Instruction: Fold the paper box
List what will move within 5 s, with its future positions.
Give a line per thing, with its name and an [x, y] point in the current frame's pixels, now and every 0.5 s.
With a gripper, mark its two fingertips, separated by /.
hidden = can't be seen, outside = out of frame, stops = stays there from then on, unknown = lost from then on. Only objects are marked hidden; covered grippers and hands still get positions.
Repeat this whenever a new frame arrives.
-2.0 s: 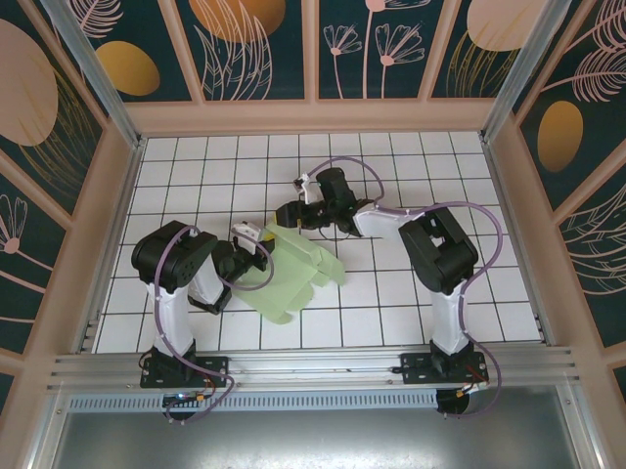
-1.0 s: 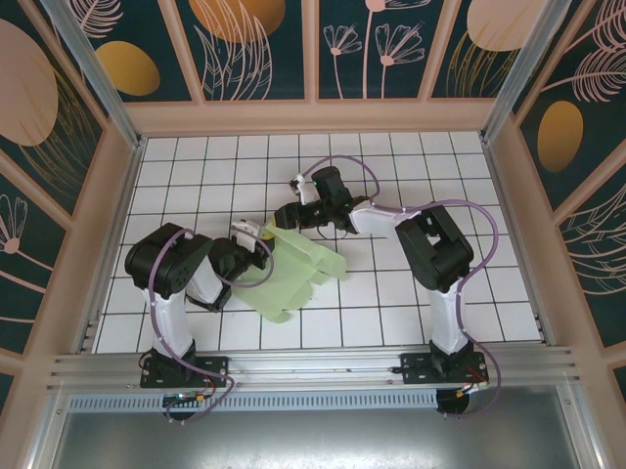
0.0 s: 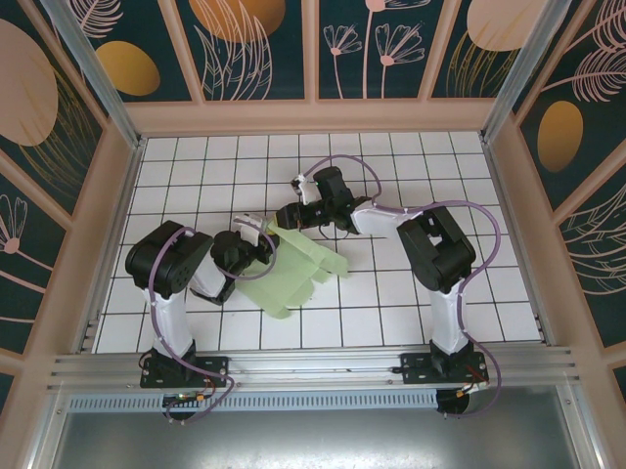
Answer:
light green paper box: [287, 268] [287, 270] [287, 270] [287, 269] [288, 264] [288, 256] [290, 235] [294, 208] [295, 203] [294, 204] [294, 208]
robot's left gripper: [272, 227]/[279, 231] [271, 230]/[278, 233] [270, 228]/[277, 231] [274, 230]/[276, 231] [275, 230]/[276, 231] [276, 227]/[277, 228] [267, 207]/[268, 207] [269, 186]/[270, 186] stops
robot's right gripper: [276, 221]/[287, 220] [278, 222]/[290, 217] [276, 225]/[288, 219] [275, 225]/[287, 218] [274, 224]/[287, 218] [278, 224]/[295, 217] [339, 178]/[359, 179] [353, 193]/[365, 196] [322, 191]/[329, 195] [313, 190]/[316, 193] [313, 195]/[315, 197]

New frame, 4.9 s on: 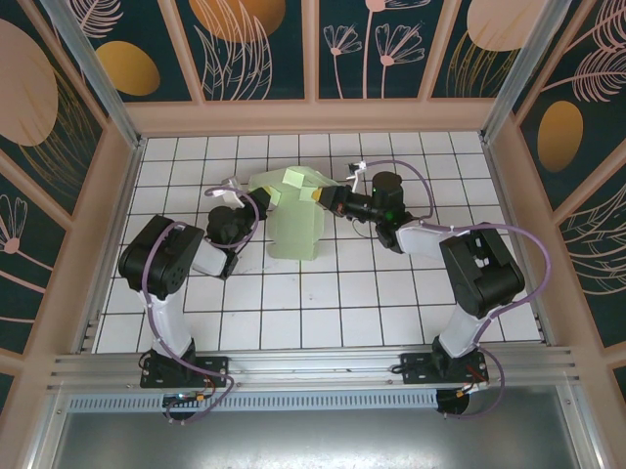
robot's left gripper: [265, 187]/[266, 187] [265, 190]/[266, 190] [260, 191]/[260, 191] [252, 191]/[253, 191] [250, 192]/[251, 192] [250, 193]/[251, 193] [250, 193]/[251, 193] [254, 195]/[255, 195] [267, 190]/[267, 190] stops
robot's right gripper: [314, 195]/[314, 196] [314, 197]/[316, 199] [332, 180]/[343, 183] [286, 169]/[297, 168] [276, 169]/[285, 169] [275, 173]/[278, 173] [271, 173]/[281, 173] [317, 152]/[334, 149] [332, 164]/[342, 162] [307, 187]/[315, 182] [301, 191]/[310, 185]

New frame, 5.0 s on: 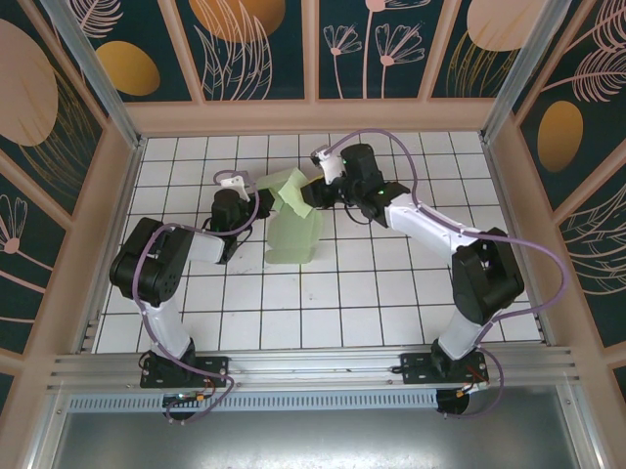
light green paper box: [291, 214] [296, 212] [297, 213] [296, 214] [296, 213] [299, 214] [302, 213] stops
robot's right gripper: [301, 191]/[310, 185] [309, 188]/[315, 184] [308, 197]/[315, 192] [307, 194]/[315, 189] [304, 192]/[312, 186] [305, 190]/[312, 185] [310, 185]/[313, 182] [306, 184]/[316, 176] [311, 179]/[316, 175] [314, 180]/[321, 174] [312, 179]/[324, 172]

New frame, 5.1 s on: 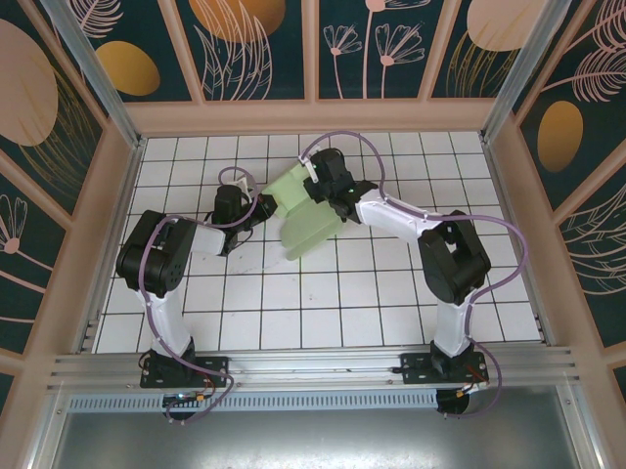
robot's right gripper: [312, 180]/[323, 173] [310, 181]/[320, 174] [315, 177]/[315, 177] [312, 178]/[322, 171] [307, 181]/[318, 174] [309, 179]/[317, 173] [314, 179]/[317, 177] [306, 189]/[320, 179] [306, 194]/[324, 181] [309, 197]/[330, 179] [315, 191]/[335, 172]

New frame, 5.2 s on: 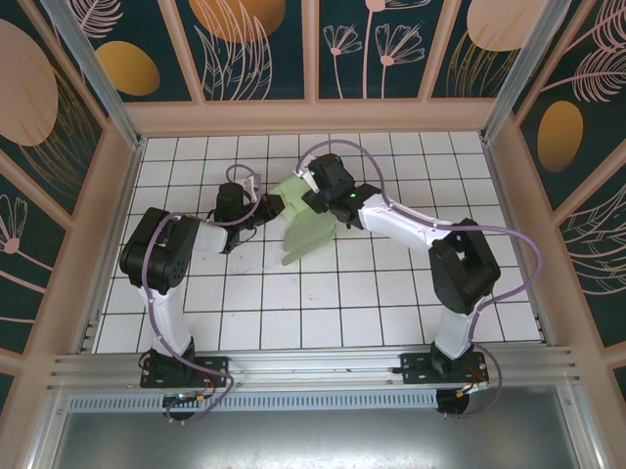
light green paper box: [304, 212] [304, 215] [300, 213] [295, 215] [292, 218] stops
robot's left gripper: [284, 202]/[285, 201] [284, 201]/[284, 200] [276, 204]/[276, 203] [264, 199]/[264, 199] [262, 202]/[263, 202] [260, 204]/[261, 204] stops
robot's right gripper: [314, 192]/[334, 173] [307, 200]/[326, 179] [315, 177]/[343, 160] [319, 185]/[337, 176] [307, 186]/[321, 179] [299, 194]/[308, 188] [301, 192]/[310, 186] [308, 190]/[311, 187] [309, 189]/[312, 186] [311, 189]/[312, 188] [305, 193]/[312, 189]

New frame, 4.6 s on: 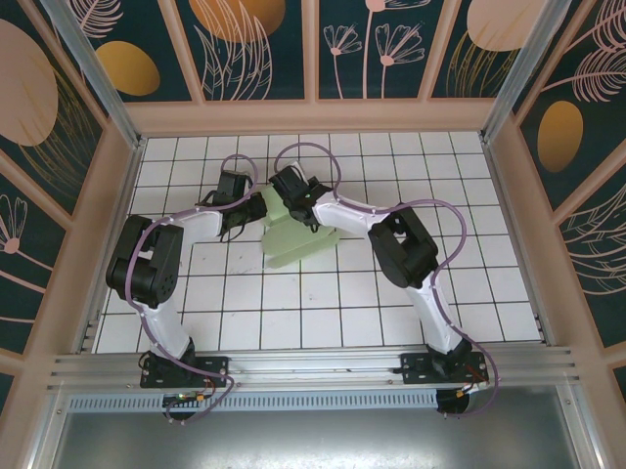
robot's left gripper: [261, 207]/[262, 207] [260, 207]/[261, 207] [262, 205]/[263, 204] [268, 201]/[269, 201] [276, 198]/[277, 198] stops
robot's right gripper: [311, 189]/[312, 188] [302, 195]/[312, 189] [291, 196]/[314, 182] [310, 187]/[331, 178] [314, 191]/[328, 181] [315, 190]/[323, 184] [315, 190]/[322, 185] [315, 191]/[321, 186] [312, 194]/[330, 183] [316, 191]/[331, 181] [316, 188]/[327, 181]

